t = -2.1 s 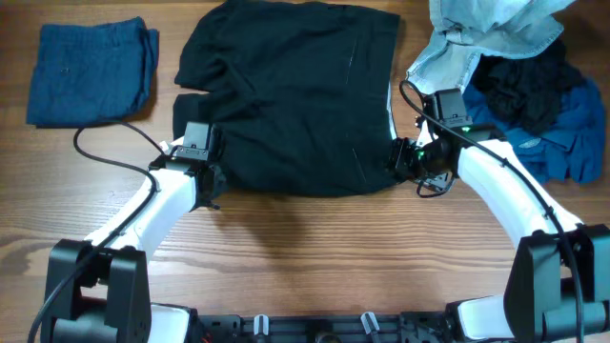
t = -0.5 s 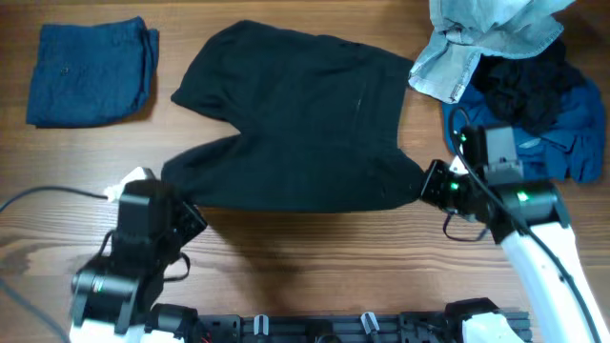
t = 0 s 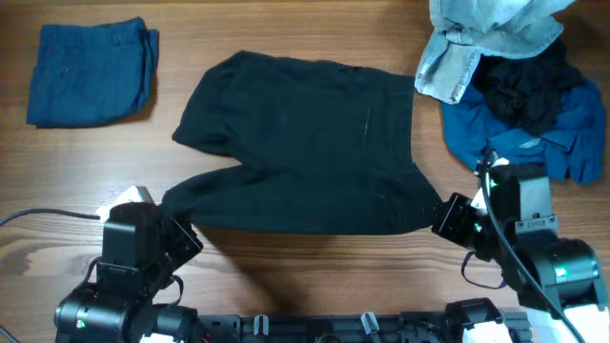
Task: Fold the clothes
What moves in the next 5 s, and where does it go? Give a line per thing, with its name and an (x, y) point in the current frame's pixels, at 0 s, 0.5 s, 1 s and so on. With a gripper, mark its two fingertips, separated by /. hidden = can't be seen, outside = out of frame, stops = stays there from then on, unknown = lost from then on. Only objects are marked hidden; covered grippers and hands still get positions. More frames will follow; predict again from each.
black shorts: (305, 149) (301, 134) (298, 125) (295, 115) (291, 109) (292, 104) (297, 102) (301, 101) stops
robot's left gripper: (186, 225)/(186, 225) (184, 192)/(184, 192) (213, 127)/(213, 127) (202, 91)/(202, 90) (191, 76)/(192, 75) (166, 64)/(202, 36) (174, 78)/(216, 63) (200, 106)/(211, 104) (212, 142)/(212, 142) (208, 129)/(208, 129) (213, 98)/(213, 98)
robot's right gripper: (438, 210)/(438, 211) (425, 168)/(425, 168) (415, 117)/(416, 117) (417, 84)/(417, 84) (408, 66)/(409, 67) (416, 53)/(426, 58) (394, 69)/(432, 85) (402, 92)/(431, 103) (398, 99)/(424, 105) (383, 109)/(384, 109) (375, 103)/(376, 103)

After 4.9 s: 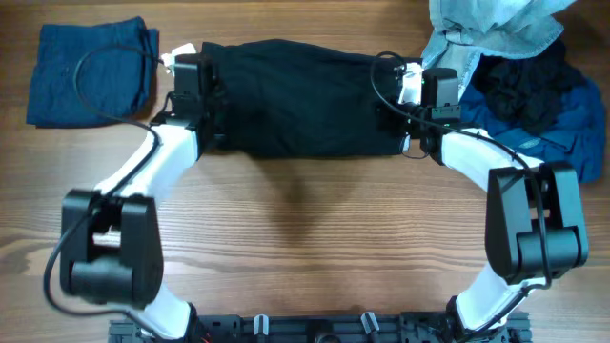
black shorts: (301, 101) (301, 115) (300, 125) (299, 122) (299, 123) (296, 124) (280, 125) (279, 125) (309, 119) stops
robot's left gripper: (209, 88)/(209, 88) (217, 114)/(217, 114) (217, 162)/(219, 161) (193, 146)/(209, 138) (183, 147)/(207, 136) (171, 124)/(215, 109) (173, 124)/(217, 109) (177, 130)/(220, 116) (190, 120)/(218, 111) (217, 123)/(217, 123) (219, 121)/(219, 121)
robot's right gripper: (374, 105)/(374, 105) (375, 117)/(377, 117) (367, 154)/(368, 154) (377, 137)/(378, 137) (375, 95)/(403, 107) (386, 117)/(415, 132) (364, 118)/(386, 129) (363, 133)/(363, 133) (407, 126)/(408, 127) (407, 133)/(408, 133) (422, 133)/(428, 137)

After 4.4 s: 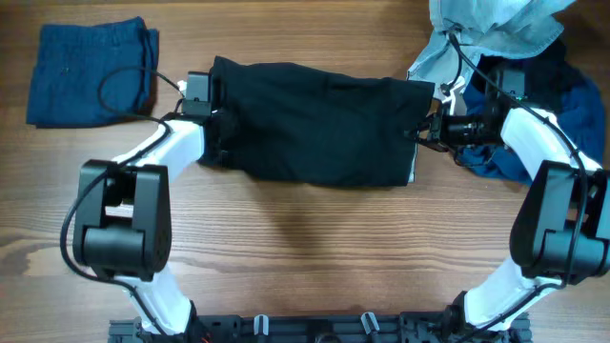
black shorts: (315, 123) (313, 122) (311, 120) (310, 119) (311, 122) (312, 124) (288, 120) (271, 117) (269, 117) (265, 117) (260, 120)
robot's left gripper: (220, 126)/(220, 126) (218, 121)/(219, 121) (219, 121)/(219, 121) (219, 122)/(219, 122) (219, 123)/(219, 123) (228, 125)/(228, 125) (230, 125)/(230, 125) (231, 123)/(231, 123) (221, 118)/(230, 115) (172, 89)/(191, 80) (158, 87)/(177, 77)
robot's right gripper: (406, 134)/(407, 135) (420, 133)/(422, 134) (413, 137)/(429, 147) (391, 130)/(410, 139) (401, 135)/(402, 135) (417, 131)/(418, 132) (323, 108)/(323, 108) (266, 108)/(267, 108) (258, 103)/(259, 103) (257, 100)/(258, 100) (218, 109)/(248, 99)

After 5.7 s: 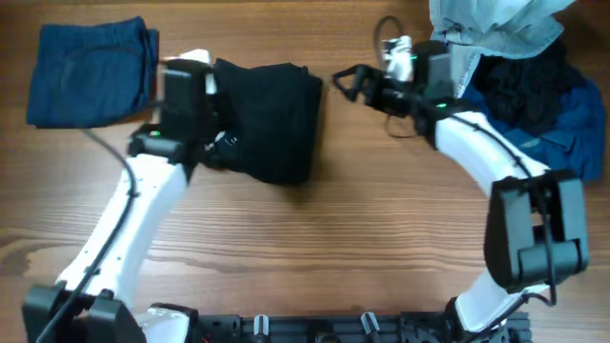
black shorts: (256, 121) (256, 121) (255, 121) (254, 122) (246, 127) (235, 135) (235, 135) (235, 135) (223, 125) (194, 99) (164, 72)
robot's left gripper: (219, 103)/(239, 99) (289, 126)/(316, 132) (294, 117)/(319, 127) (285, 122)/(307, 134) (258, 143)/(284, 149) (232, 176)/(265, 168) (209, 177)/(240, 150) (199, 202)/(225, 168) (203, 174)/(224, 147) (214, 152)/(215, 151) (152, 69)/(154, 69)
robot's right gripper: (338, 79)/(364, 90) (395, 95)/(422, 112) (395, 97)/(422, 114) (395, 97)/(422, 114) (395, 95)/(422, 111) (395, 94)/(423, 109) stops

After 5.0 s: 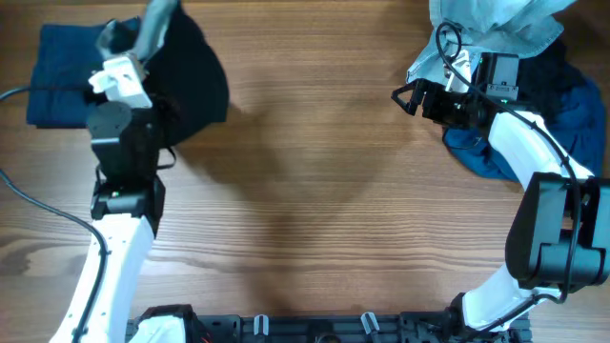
black shorts: (164, 72) (130, 46) (133, 33) (138, 20) (145, 21) (95, 47) (113, 40) (120, 35) (87, 35) (108, 25) (98, 39)
robot's left gripper: (152, 69)/(154, 69) (92, 10)/(95, 10) (138, 5)/(140, 5) (118, 5)/(120, 5) outside (54, 27)/(56, 26) outside (68, 25)/(70, 24) (43, 35)/(45, 35) outside (36, 13)/(37, 13)

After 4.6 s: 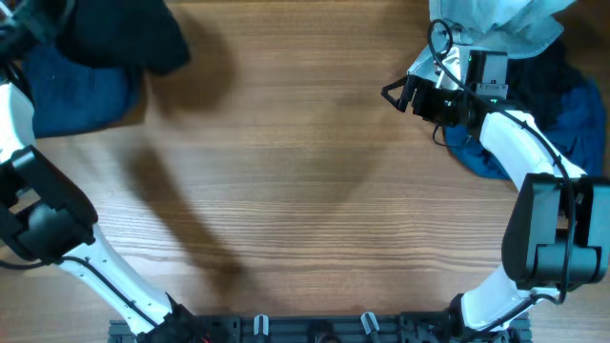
black shorts: (114, 22) (94, 43) (74, 65) (66, 73) stops
robot's left gripper: outside (37, 20)/(38, 21) (2, 61)/(14, 49) outside outside (67, 5)/outside (67, 26)/(104, 3) (32, 17)/outside (49, 38)/(79, 9) (71, 35)/(71, 34) (107, 10)/(117, 6)

